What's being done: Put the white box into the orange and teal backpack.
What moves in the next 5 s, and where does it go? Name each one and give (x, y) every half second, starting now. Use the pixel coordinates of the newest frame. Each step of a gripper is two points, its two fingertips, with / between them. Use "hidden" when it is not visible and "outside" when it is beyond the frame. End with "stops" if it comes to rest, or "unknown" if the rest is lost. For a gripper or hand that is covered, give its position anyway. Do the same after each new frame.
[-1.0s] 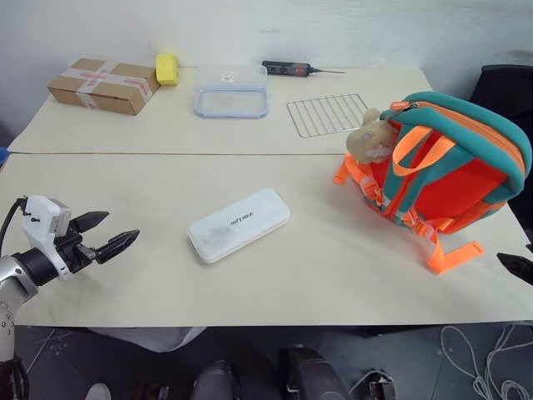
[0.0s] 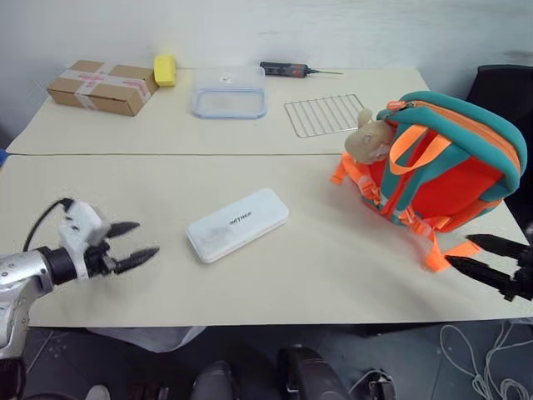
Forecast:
white box: (239, 225) (239, 225) (234, 223) (233, 217) (229, 212) (236, 208) (236, 208) (236, 204) (243, 192) (248, 158) (240, 117)
orange and teal backpack: (442, 166) (446, 166) (438, 159) (438, 159) (438, 159) (435, 157) (433, 157) (446, 162) (445, 161) (445, 160) (441, 155)
beige plush keychain: (370, 140) (372, 140) (366, 136) (366, 136) (366, 136) (364, 135) (363, 134) (375, 138) (374, 137) (373, 136) (370, 129)
left gripper: (159, 248)/(139, 224) (184, 262)/(180, 260) (192, 251)/(188, 248) (186, 236)/(182, 233) (177, 223)/(173, 220) (187, 209)/(185, 207) (178, 206)/(171, 210) (215, 203)/(207, 210) (233, 195)/(224, 203) (234, 167)/(226, 176) (228, 133)/(220, 142)
right gripper: (445, 257)/(466, 237) (336, 232)/(340, 232) (285, 200)/(288, 198) (285, 205)/(289, 203) (291, 209)/(295, 207) (286, 209)/(289, 207) (287, 207)/(291, 205) (285, 204)/(289, 202) (301, 206)/(307, 202) (364, 211)/(383, 201) (397, 185)/(426, 177)

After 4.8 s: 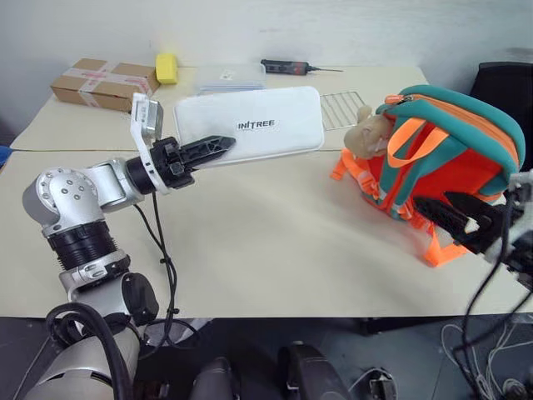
white box: (249, 127) (226, 102) (206, 93) (252, 57) (274, 89) (286, 125) (329, 153) hidden hidden hidden hidden
orange and teal backpack: (441, 159) (441, 148) (431, 154) (389, 186) (397, 189) (401, 191) (399, 189) (391, 183) (389, 181) (389, 182) (385, 179)
beige plush keychain: (369, 135) (372, 119) (353, 136) (318, 181) (334, 184) (340, 190) (337, 192) (322, 191) (320, 188) (326, 187) (313, 159)
left gripper: (236, 141)/(227, 150) (217, 120)/(210, 130) (202, 111)/(195, 122) (231, 88)/(222, 101) (252, 117)/(244, 119) (266, 149)/(260, 142) (311, 175)/(307, 161) (320, 195)/(324, 160) (314, 196)/(319, 145) (328, 198)/(328, 157) (310, 165)/(304, 141)
right gripper: (412, 200)/(444, 193) (374, 162)/(400, 153) (350, 182)/(381, 168) (363, 234)/(382, 214) (382, 240)/(397, 220) (394, 243)/(407, 224) (382, 236)/(396, 216) (359, 224)/(379, 206) (350, 223)/(371, 206) (347, 224)/(370, 206) (349, 218)/(371, 201)

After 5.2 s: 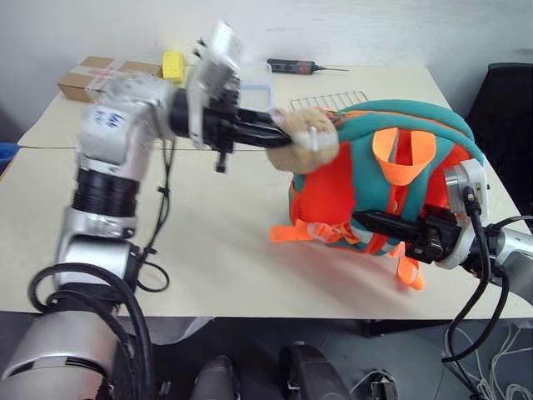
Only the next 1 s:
orange and teal backpack: (382, 177) (366, 170) (378, 178)
beige plush keychain: (303, 140) (265, 217) (272, 212)
left gripper: (293, 141)/(286, 121) (265, 217)/(265, 208) (239, 220)/(236, 190)
right gripper: (351, 215)/(373, 199) (356, 210)/(377, 196) (426, 253)/(435, 221)

